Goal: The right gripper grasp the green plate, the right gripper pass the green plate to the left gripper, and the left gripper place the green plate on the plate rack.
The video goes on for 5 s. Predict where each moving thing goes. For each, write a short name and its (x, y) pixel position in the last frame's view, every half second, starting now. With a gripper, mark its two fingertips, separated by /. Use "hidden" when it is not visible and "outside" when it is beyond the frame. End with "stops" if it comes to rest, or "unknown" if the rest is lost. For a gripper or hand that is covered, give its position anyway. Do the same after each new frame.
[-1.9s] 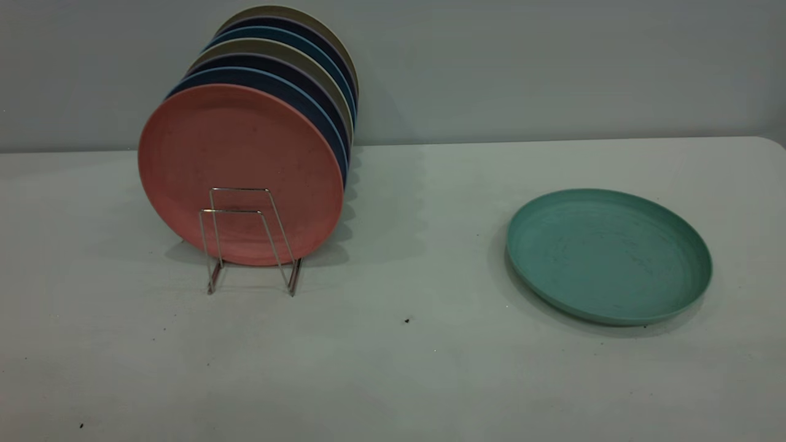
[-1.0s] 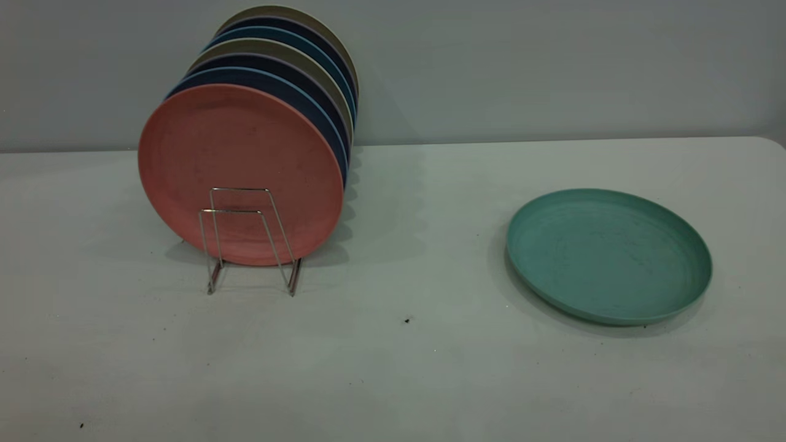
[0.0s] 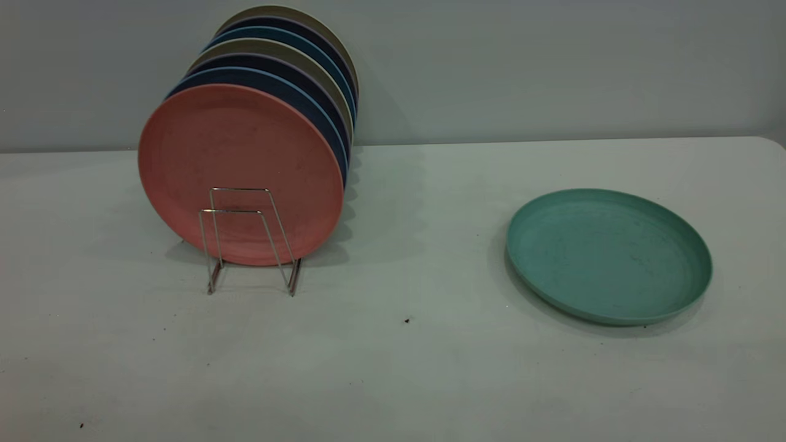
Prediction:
robot's right gripper: outside outside outside outside outside (782, 135)/outside (752, 203)/outside (721, 243)/(763, 262) (695, 257)/(734, 277) (685, 263)/(713, 281) (682, 277)/(687, 280)

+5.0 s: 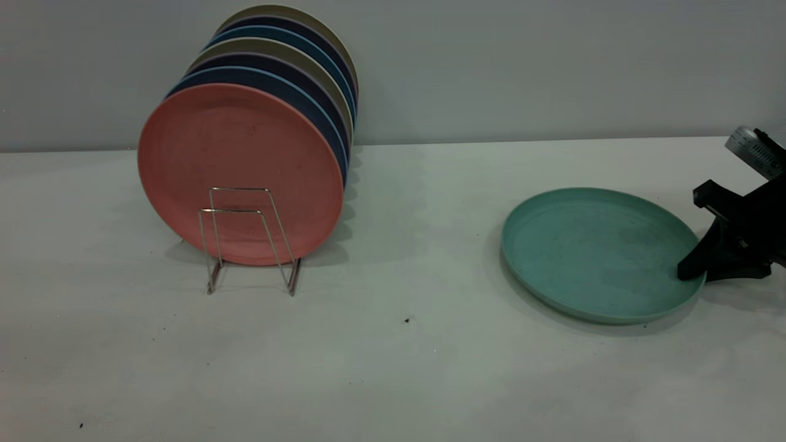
green plate: (604, 255) (634, 229) (537, 230) (401, 239) (296, 193) (268, 191) (241, 190) (210, 201) (169, 258) (146, 254) (145, 173)
robot's left gripper: outside outside (8, 249)/(63, 223) (101, 221)/(148, 197) (126, 195)/(169, 170) (132, 176)/(173, 148) (158, 157)/(164, 152) (132, 160)/(139, 158) (111, 184)/(118, 187) (111, 163)/(110, 171) (105, 63)/(104, 73)
robot's right gripper: (683, 278)/(686, 280) (719, 234)/(720, 234) (622, 207)/(623, 208) (498, 212)/(499, 213) (410, 182)/(411, 183) (382, 162)/(383, 164) (371, 147)/(374, 150) (375, 167)/(404, 189) (455, 164)/(489, 194) (585, 199)/(619, 216) (592, 203)/(626, 219)

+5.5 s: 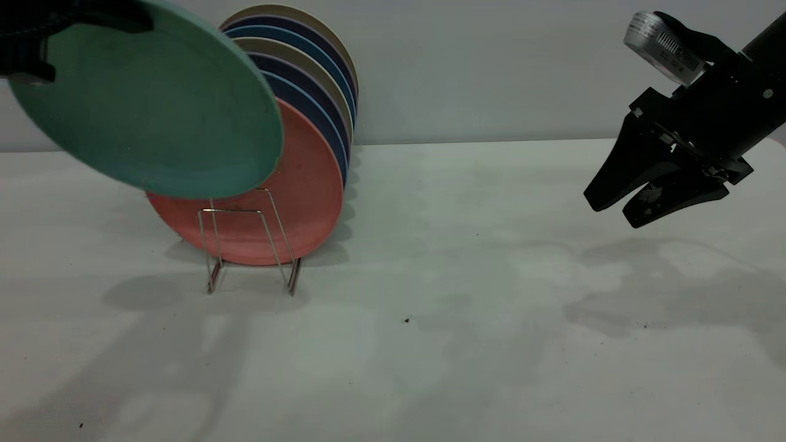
green plate: (145, 95) (161, 108) (178, 151) (207, 179) (223, 195) stops
robot's left gripper: (147, 11)/(147, 21) (168, 31)/(168, 41) (187, 78)/(187, 88) (213, 125)/(212, 133) (232, 102)/(230, 133) (227, 79)/(228, 120) (208, 47)/(215, 96) (72, 8)/(116, 42) (39, 17)/(90, 45) (172, 4)/(203, 43) (201, 155)/(185, 183)
robot's right gripper: (592, 203)/(626, 219) (592, 202)/(626, 218) (592, 202)/(626, 218) (592, 202)/(626, 218) (592, 202)/(626, 218) (592, 202)/(627, 218) (596, 207)/(631, 222) (603, 210)/(638, 223) (622, 191)/(664, 191) stops

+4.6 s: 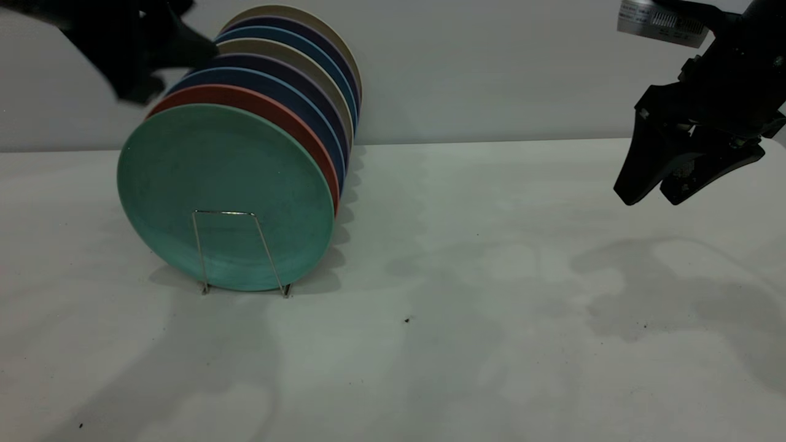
robot's left gripper: (192, 10)/(213, 56) (195, 166)/(180, 190) (135, 217)/(122, 240) (24, 205)/(35, 223) outside outside outside outside outside outside outside
robot's right gripper: (623, 195)/(665, 195) (623, 194)/(665, 195) (623, 194)/(665, 195) (623, 194)/(665, 195) (634, 199)/(677, 197) (716, 100)/(773, 81) outside outside outside outside outside

